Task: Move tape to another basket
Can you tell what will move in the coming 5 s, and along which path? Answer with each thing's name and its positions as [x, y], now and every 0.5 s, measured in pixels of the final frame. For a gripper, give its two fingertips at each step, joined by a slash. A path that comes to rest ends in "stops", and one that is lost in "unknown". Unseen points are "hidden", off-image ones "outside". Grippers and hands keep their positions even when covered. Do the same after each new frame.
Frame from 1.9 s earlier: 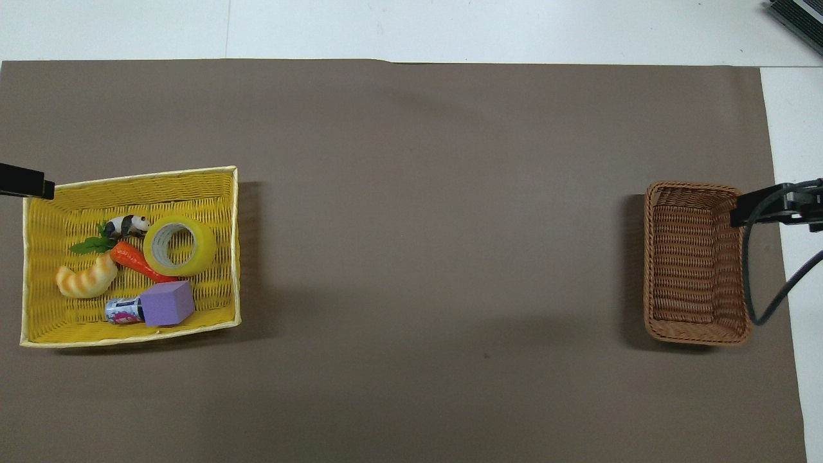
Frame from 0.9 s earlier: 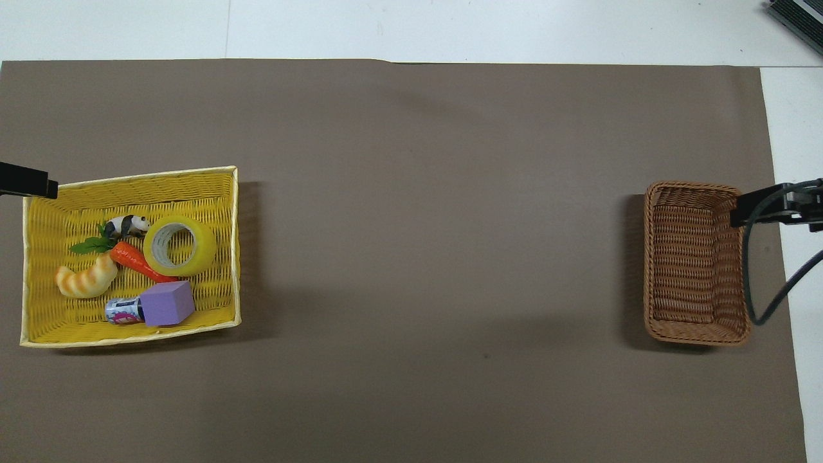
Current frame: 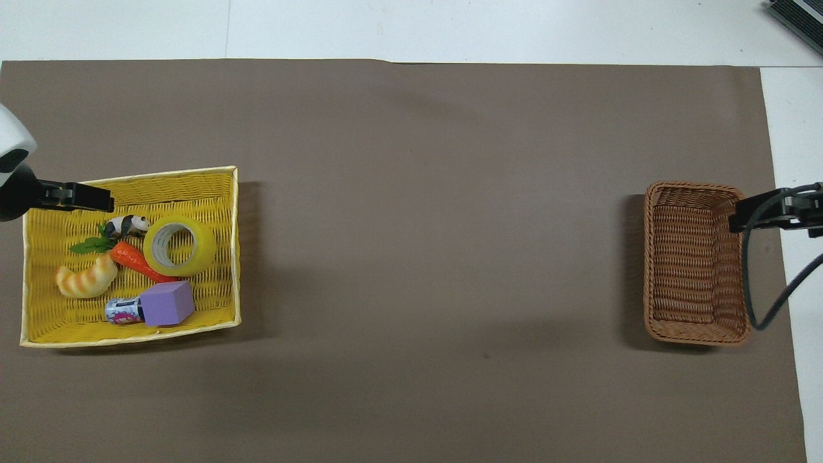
yellow tape roll: [179, 246] [179, 246] [179, 246] [179, 246] [185, 237] [182, 215] [247, 214] [326, 220] [375, 235] [403, 246] [406, 247]
robot's left gripper: [104, 203]/[42, 201] [137, 219]/[82, 218] [163, 225]/[113, 223] [171, 233]/[134, 232] [160, 232]/[149, 232] [151, 209]/[138, 208] [221, 208]/[209, 208] [305, 217]/[293, 218] [354, 234]/[342, 235] [381, 246]/[369, 247] [383, 246]/[372, 247]
robot's right gripper: [812, 230]/[737, 224] [805, 232]/[730, 227] [803, 232]/[729, 230] [770, 239]/[704, 236] [735, 252]/[678, 249] [701, 276]/[649, 274] [608, 280]/[569, 276] [507, 266]/[473, 260] [460, 263]/[429, 260] [433, 254]/[405, 245] [426, 252]/[406, 248]

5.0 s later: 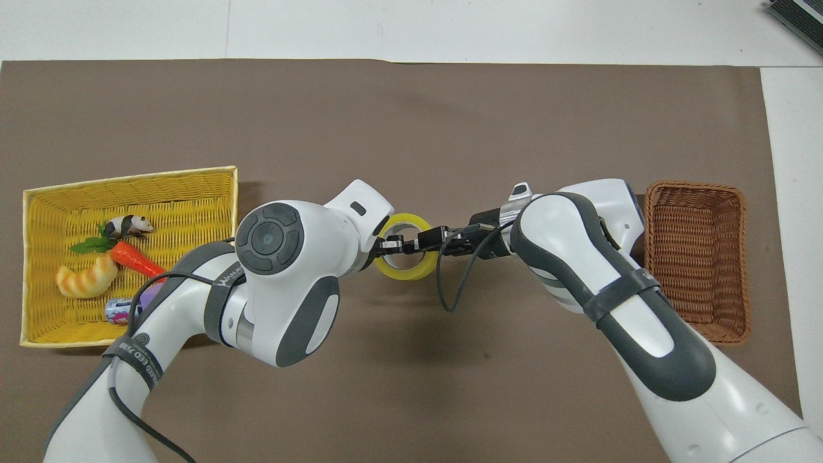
yellow tape roll: [406, 247] [408, 248] [411, 249] [420, 246] [448, 233] [503, 214] [559, 207] [604, 213] [658, 223] [702, 245] [705, 264]
robot's left gripper: [383, 246]/[372, 247] [386, 246]/[375, 248] [392, 238]/[363, 241] [368, 209]/[319, 216] [240, 170]/[185, 171] [161, 159]/[95, 151] [114, 165]/[41, 156] [82, 168]/[6, 158] [69, 171]/outside stops
robot's right gripper: [425, 252]/[406, 248] [415, 251]/[412, 251] [416, 253]/[416, 253] [423, 252]/[423, 252] [455, 236]/[455, 236] [512, 212]/[512, 212] [571, 202]/[571, 202] [606, 215]/[606, 215] [660, 223]/[660, 223] [727, 251]/[727, 251] [724, 271]/[724, 271]

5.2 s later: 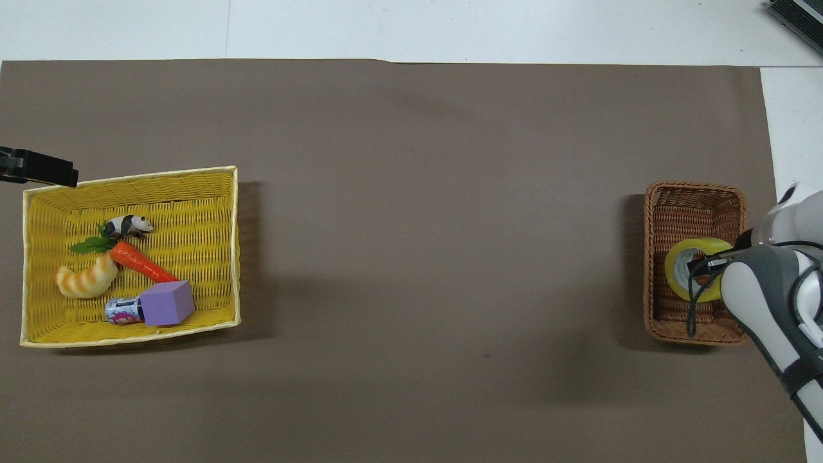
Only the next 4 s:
robot's right gripper: [718, 273]/[718, 273] [721, 273]/[714, 274] [743, 269]/[698, 278] [757, 258]/[706, 271] [765, 222]/[710, 238] [750, 205]/[693, 220] [732, 200]/[674, 211] [734, 198]/[675, 209] [720, 200]/[658, 209]

